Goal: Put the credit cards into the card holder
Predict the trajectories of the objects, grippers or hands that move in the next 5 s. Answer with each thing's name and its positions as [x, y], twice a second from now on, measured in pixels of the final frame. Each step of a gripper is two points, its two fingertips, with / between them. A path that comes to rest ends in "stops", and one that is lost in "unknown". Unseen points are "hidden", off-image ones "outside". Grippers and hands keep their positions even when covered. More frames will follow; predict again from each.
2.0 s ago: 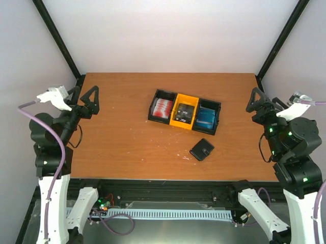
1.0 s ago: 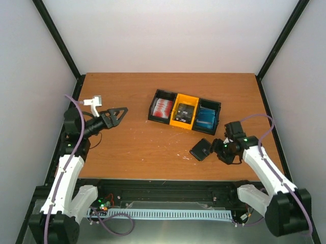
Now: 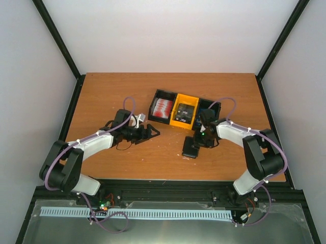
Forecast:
black card holder: [191, 147] [170, 149] [166, 151] [165, 151] [164, 152] [163, 150] [162, 146] stops
robot's left gripper: [149, 138]/[160, 133] [157, 149]/[163, 146] [159, 151]/[163, 148] [160, 149]/[164, 146] [159, 152]/[163, 148] [158, 145]/[160, 145] [159, 142]/[160, 141] stops
robot's right gripper: [194, 144]/[198, 145] [173, 145]/[176, 146] [168, 145]/[172, 146] [167, 145]/[170, 147] [165, 146]/[169, 149] [167, 144]/[173, 146] [160, 145]/[167, 145] [171, 143]/[176, 143] [165, 140]/[172, 140] [160, 144]/[166, 144] [163, 143]/[164, 143]

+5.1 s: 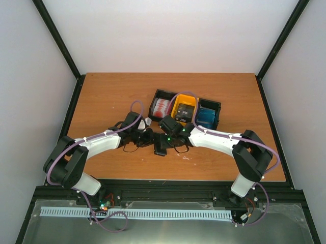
black card holder: [160, 144] [161, 144] [162, 143] [162, 143] [164, 148] [165, 151] [167, 152] [171, 153] stops
robot's left gripper: [158, 141]/[160, 140] [159, 141]/[161, 141] [161, 140]/[162, 139] [161, 140]/[162, 139] [158, 140]/[163, 139] [152, 142]/[165, 137] [155, 146]/[164, 143] [157, 148]/[163, 146] [160, 151]/[165, 149] [163, 153]/[168, 150] [175, 150]/[179, 148]
robot's right gripper: [164, 143]/[165, 143] [177, 144]/[178, 144] [169, 138]/[178, 138] [172, 146]/[176, 146] [170, 144]/[171, 144] [175, 146]/[176, 146] [175, 144]/[176, 144] [188, 142]/[197, 141] [169, 141]/[179, 140] [171, 143]/[181, 144] [174, 144]/[182, 144]

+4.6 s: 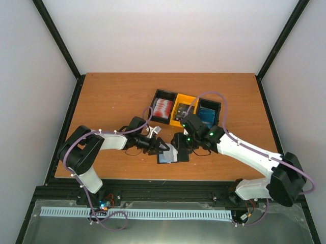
black and yellow three-bin card tray: [184, 112] [184, 112] [184, 112] [184, 112] [184, 112] [184, 112] [184, 112] [180, 112] [172, 112] [162, 114] [155, 117]
red and white credit card: [162, 108] [162, 108] [162, 108] [162, 108] [162, 108] [162, 108] [162, 108] [158, 110] [150, 115] [141, 122] [136, 129]
robot's left gripper: [164, 152]/[169, 149] [179, 151]/[184, 149] [181, 149]/[187, 148] [178, 141]/[184, 141] [166, 133]/[173, 132] [153, 134]/[161, 133] [141, 107]/[152, 105] [150, 104]/[152, 104] [140, 108]/[142, 108] [126, 126]/[128, 126] [120, 144]/[128, 140]
robot's right gripper: [171, 142]/[181, 143] [175, 145]/[183, 145] [185, 152]/[190, 152] [185, 156]/[189, 156] [181, 151]/[184, 152] [170, 153]/[176, 152] [174, 152]/[181, 152] [180, 146]/[187, 146] [180, 141]/[187, 141] [173, 139]/[179, 139] [169, 132]/[174, 131]

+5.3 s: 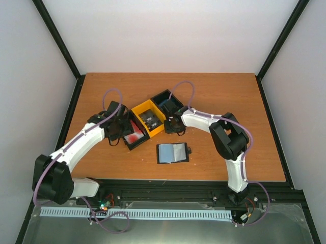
robot's left gripper: [119, 134]/[131, 129] [129, 132]/[137, 131] [132, 132]/[139, 133] [134, 131]/[141, 132] [138, 130]/[143, 131] [134, 132]/[141, 133] [136, 132]/[140, 132] [138, 132]/[141, 133] [139, 133]/[142, 134] [141, 133]/[144, 133] [144, 136]/[147, 135]
robot's right gripper: [169, 130]/[174, 129] [168, 127]/[175, 127] [169, 133]/[176, 133] [167, 137]/[174, 137] [168, 136]/[175, 136] [168, 137]/[175, 137] [165, 136]/[172, 136] [158, 139]/[164, 138] [154, 140]/[161, 138] stops

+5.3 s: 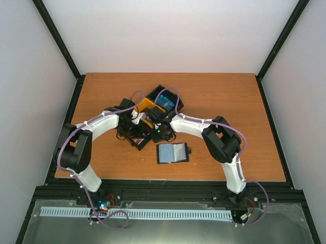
red and white credit card: [138, 135] [136, 134] [136, 134] [135, 133] [133, 132] [131, 131] [132, 131] [132, 130] [134, 129] [137, 125] [135, 118]
robot's left gripper: [144, 138]/[147, 137] [142, 134]/[149, 134] [141, 136]/[147, 137] [139, 133]/[142, 133] [138, 132]/[140, 132] [134, 128]/[136, 128] [133, 127]/[135, 128] [133, 129]/[135, 129] [135, 128]/[136, 128] [136, 121]/[136, 121] [128, 109]/[128, 109]
robot's right gripper: [153, 141]/[159, 139] [152, 140]/[159, 139] [152, 140]/[159, 139] [152, 140]/[159, 139] [152, 140]/[159, 139] [152, 140]/[159, 139] [152, 140]/[159, 139] [152, 140]/[159, 139] [151, 137]/[158, 136] [144, 127]/[154, 128] [134, 117]/[141, 119]

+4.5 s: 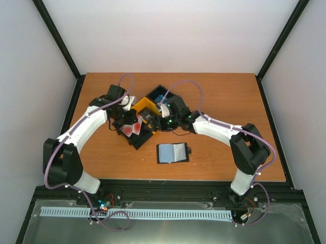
red and white credit card: [137, 125] [135, 118] [133, 112] [134, 109] [135, 106] [135, 103] [135, 102] [136, 102] [136, 101] [137, 100] [138, 103]
robot's left gripper: [136, 121]/[136, 121] [128, 109]/[128, 109] [129, 110]/[130, 109] [129, 116]/[131, 114] [130, 115]/[130, 114] [130, 113]/[130, 113] [129, 112]/[130, 112] [129, 112]/[130, 112] [129, 113]/[130, 113] [131, 112]/[131, 111] [132, 115]/[132, 112]
robot's right gripper: [144, 127]/[153, 127] [134, 117]/[141, 119] [132, 113]/[133, 115] [134, 109]/[134, 109] [136, 106]/[136, 106] [136, 104]/[136, 105] stops

